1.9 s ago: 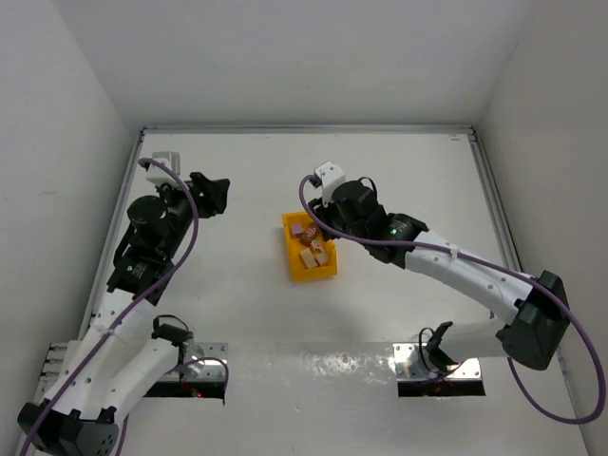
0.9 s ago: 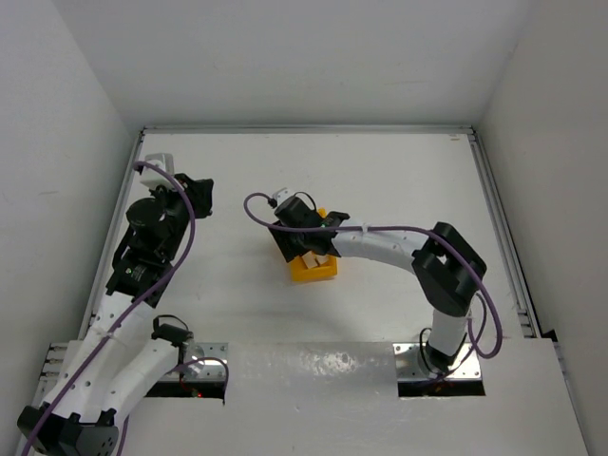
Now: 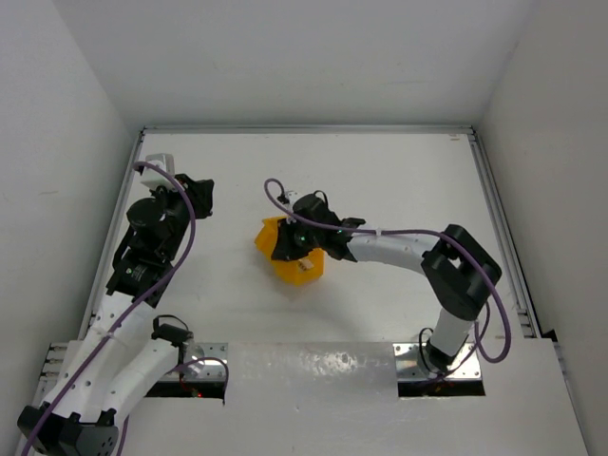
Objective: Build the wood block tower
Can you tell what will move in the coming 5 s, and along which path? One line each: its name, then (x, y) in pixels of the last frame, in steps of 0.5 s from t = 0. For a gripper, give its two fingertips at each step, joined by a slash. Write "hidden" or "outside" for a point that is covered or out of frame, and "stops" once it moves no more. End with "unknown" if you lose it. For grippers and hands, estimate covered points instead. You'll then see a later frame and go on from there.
yellow plastic bin: (290, 249) (277, 239) (278, 240) (279, 240) (281, 240) (279, 240) (274, 239) (276, 240) (271, 228) (276, 215) (292, 202)
wood cube with dark dots: hidden hidden hidden hidden (297, 263) (307, 266) (319, 270) stops
robot's left gripper: (204, 179)/(207, 179) (204, 179)/(207, 179) (204, 179)/(207, 179) (206, 180)/(209, 179) (208, 180)/(211, 180) (209, 181)/(214, 181) (207, 183)/(223, 181) (205, 183)/(225, 182) (204, 183)/(224, 181) (199, 183)/(219, 180) (199, 185)/(219, 182)
robot's right gripper: (275, 255)/(276, 254) (271, 232)/(271, 233) (275, 230)/(275, 231) (272, 228)/(273, 229) (276, 230)/(277, 231) (271, 228)/(271, 229) (268, 226)/(268, 227) (272, 230)/(273, 231) (258, 208)/(259, 209) (263, 221)/(263, 222) (255, 219)/(255, 220)

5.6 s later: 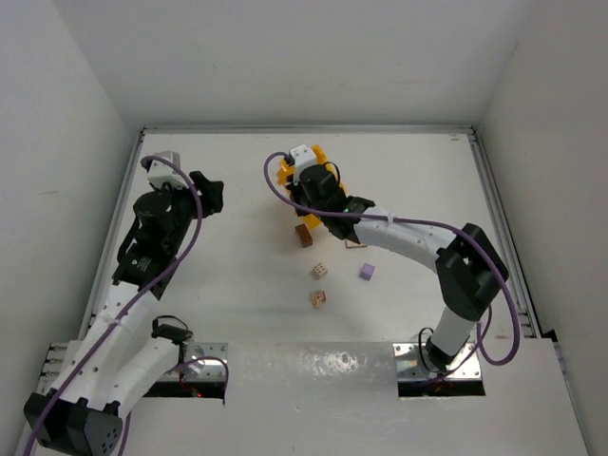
yellow plastic bin: (312, 186) (416, 183) (422, 201) stops
robot's left gripper: (197, 183)/(216, 181) (197, 181)/(216, 180) (199, 182)/(218, 182) (202, 182)/(218, 182) (210, 182)/(210, 182) (205, 184)/(217, 181) (193, 187)/(213, 178) (190, 188)/(210, 178) (194, 189)/(214, 180) stops
robot's right gripper: (295, 194)/(296, 193) (397, 186)/(399, 186) (403, 199)/(408, 199) (404, 180)/(409, 180) (339, 239)/(339, 239) (323, 250)/(328, 247) (329, 250)/(335, 246) (325, 253)/(333, 248) (320, 261)/(330, 252) (319, 274)/(332, 264) (317, 269)/(324, 264)

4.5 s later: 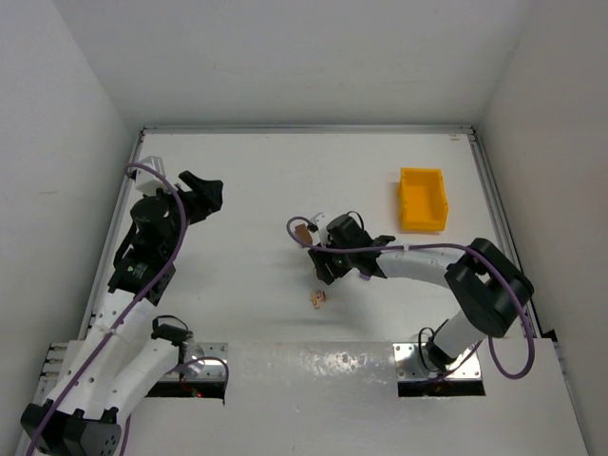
robot's right gripper: (319, 274)/(332, 264) (317, 269)/(324, 264) (322, 258)/(332, 256) (318, 262)/(332, 260) (322, 262)/(338, 259) (356, 260)/(367, 258) (357, 271)/(376, 269) (360, 270)/(372, 269) (364, 268)/(373, 267) (356, 255)/(364, 254) (329, 248)/(337, 246)

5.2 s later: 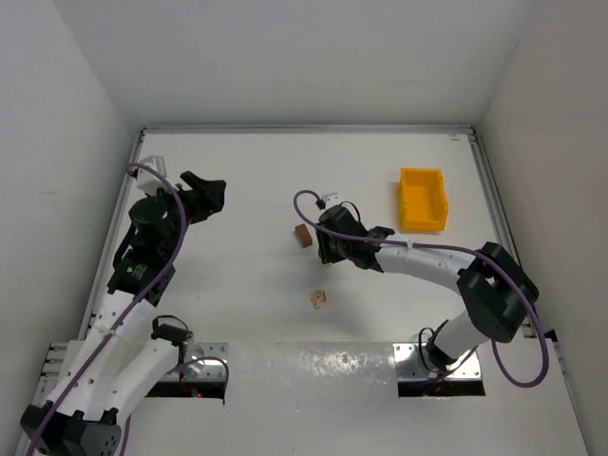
robot's right gripper: (323, 251)/(331, 249) (321, 253)/(329, 250) (322, 252)/(330, 249) (323, 253)/(331, 251) (323, 254)/(331, 251) (323, 254)/(331, 251) (322, 254)/(333, 251) (319, 254)/(336, 249) (345, 227)/(346, 226) (350, 238)/(375, 235) (346, 242)/(369, 240)

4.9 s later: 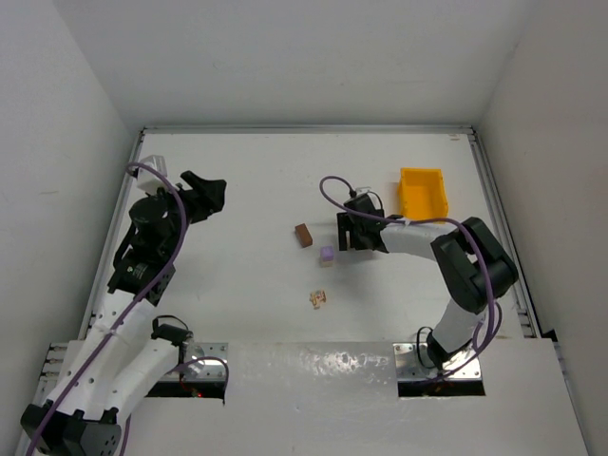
robot's right gripper: (346, 242)/(370, 240) (350, 239)/(368, 238) (333, 226)/(352, 223) (320, 243)/(339, 238) (319, 246)/(337, 243) stops

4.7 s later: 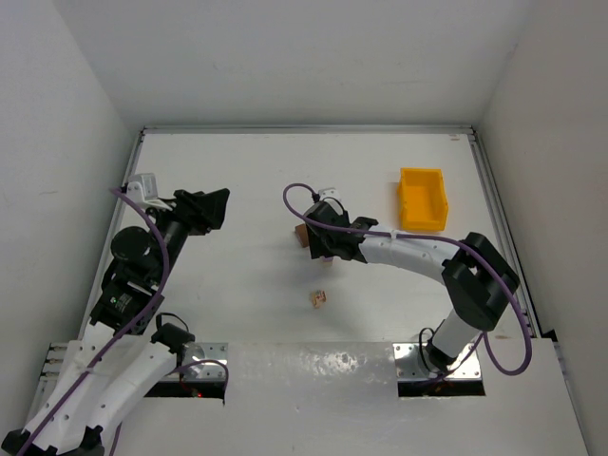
dark brown block: (303, 235) (303, 235) (303, 235) (303, 235) (303, 235) (303, 235) (303, 235) (303, 235) (309, 219) (318, 196) (359, 245)
robot's right gripper: (318, 247)/(336, 243) (318, 247)/(336, 243) (318, 248)/(336, 245) (317, 248)/(337, 244) (314, 249)/(338, 244) (317, 238)/(344, 232) (299, 207)/(302, 205) (296, 227)/(312, 219) (298, 229)/(307, 225) (298, 197)/(305, 195) (357, 229)/(365, 227)

